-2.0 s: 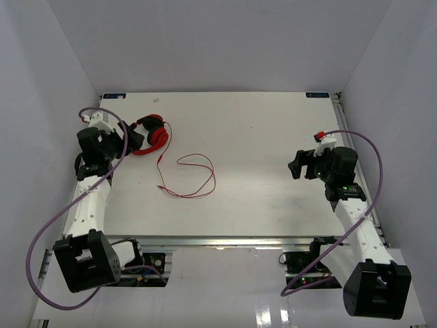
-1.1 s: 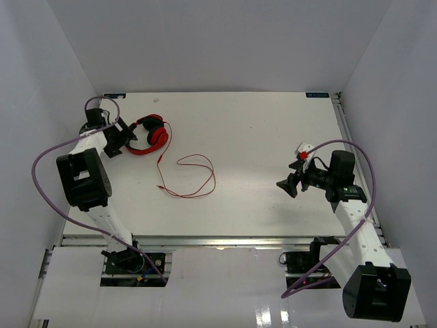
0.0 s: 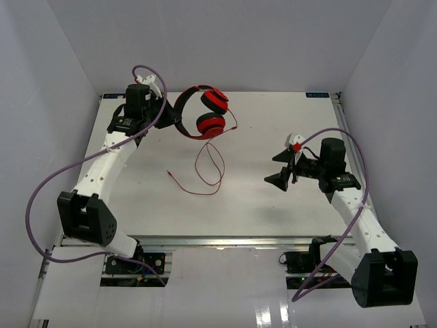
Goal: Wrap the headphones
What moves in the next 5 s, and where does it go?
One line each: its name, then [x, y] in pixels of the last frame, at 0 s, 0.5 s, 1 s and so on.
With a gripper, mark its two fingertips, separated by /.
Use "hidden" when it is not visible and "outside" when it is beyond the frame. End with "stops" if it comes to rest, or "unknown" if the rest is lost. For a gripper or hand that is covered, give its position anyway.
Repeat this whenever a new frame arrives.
red and black wired headphones: [204, 113] [227, 109] [223, 74] [212, 47] [195, 10] [203, 48] [237, 118] [242, 131] [245, 140] [251, 133] [255, 102]
robot's left gripper: [179, 117]/[179, 117] [205, 118]/[205, 118] [210, 92]/[210, 92] [207, 72]/[207, 72] [181, 30]/[181, 30] [173, 60]/[174, 60] [207, 111]/[207, 111] [225, 140]/[225, 140] [232, 139]/[233, 139] [230, 118]/[230, 118] [231, 92]/[231, 92]
robot's right gripper: [264, 178]/[271, 159] [243, 155]/[247, 134] [229, 167]/[229, 143] [212, 178]/[208, 164] [212, 181]/[212, 181] [229, 163]/[229, 163] [266, 121]/[266, 121] [275, 108]/[275, 108] [286, 110]/[286, 110] [257, 147]/[257, 146] [239, 159]/[238, 142]

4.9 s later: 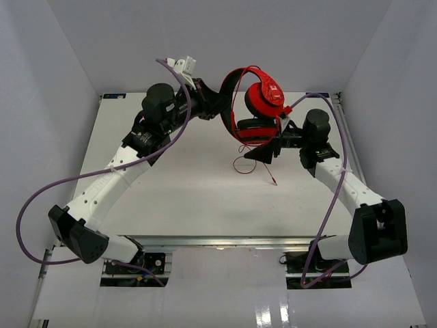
red and black wired headphones: [255, 107] [254, 90] [250, 72] [230, 42] [218, 59] [221, 73] [229, 91] [237, 118] [241, 141] [245, 157] [245, 160]
robot's left gripper: [230, 97]/[231, 97] [231, 88]/[231, 88] [227, 75]/[227, 75] [202, 53]/[203, 52] [183, 69]/[183, 69] [190, 82]/[190, 81] [201, 91]/[202, 91] [208, 118]/[208, 118] [216, 134]/[217, 134] [225, 143]/[225, 143] [227, 145]/[227, 145]
robot's right gripper: [244, 154]/[243, 141] [232, 160]/[229, 143] [226, 167]/[225, 152] [227, 179]/[226, 177] [241, 140]/[242, 140] [258, 149]/[258, 148] [265, 155]/[264, 154] [264, 132]/[264, 131] [267, 126]/[267, 124] [265, 126]/[264, 125] [263, 133]/[264, 127]

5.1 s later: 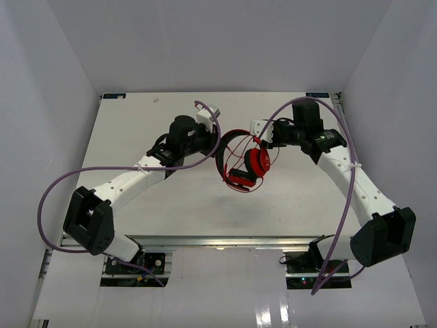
red and black wired headphones: [244, 161] [244, 148] [249, 112] [244, 82] [234, 64] [232, 94] [237, 130] [236, 158] [238, 166] [239, 169] [239, 170]
robot's left gripper: [226, 144]/[227, 145] [226, 133]/[226, 133] [225, 104]/[225, 104] [221, 84]/[221, 84] [215, 74]/[216, 74] [202, 91]/[202, 90] [212, 137]/[212, 137] [212, 165]/[212, 165] [214, 171]/[214, 171] [215, 174]/[215, 174] [216, 175]/[216, 175]
robot's right gripper: [261, 137]/[261, 128] [252, 148]/[254, 132] [245, 160]/[244, 148] [240, 156]/[240, 155] [241, 156]/[241, 156] [238, 149]/[239, 149] [232, 166]/[233, 165] [228, 169]/[228, 169] [227, 167]/[228, 167] [227, 158]/[228, 158] [223, 154]/[226, 152]

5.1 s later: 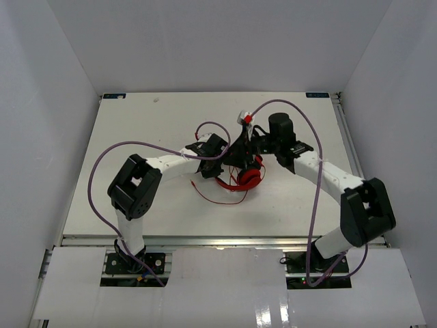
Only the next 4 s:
robot's left gripper: [216, 175]/[216, 175] [216, 176]/[216, 176] [216, 176]/[216, 176] [216, 176]/[216, 176] [216, 176]/[217, 176] [216, 176]/[216, 176] [216, 176]/[217, 176] [216, 177]/[217, 176] [209, 177]/[226, 173]
robot's right gripper: [222, 162]/[226, 151] [235, 223]/[229, 203] [221, 208]/[219, 198] [221, 208]/[221, 208] [236, 174]/[236, 173] [247, 161]/[247, 160] [256, 156]/[257, 156] [242, 160]/[244, 159] [242, 159]/[256, 145]

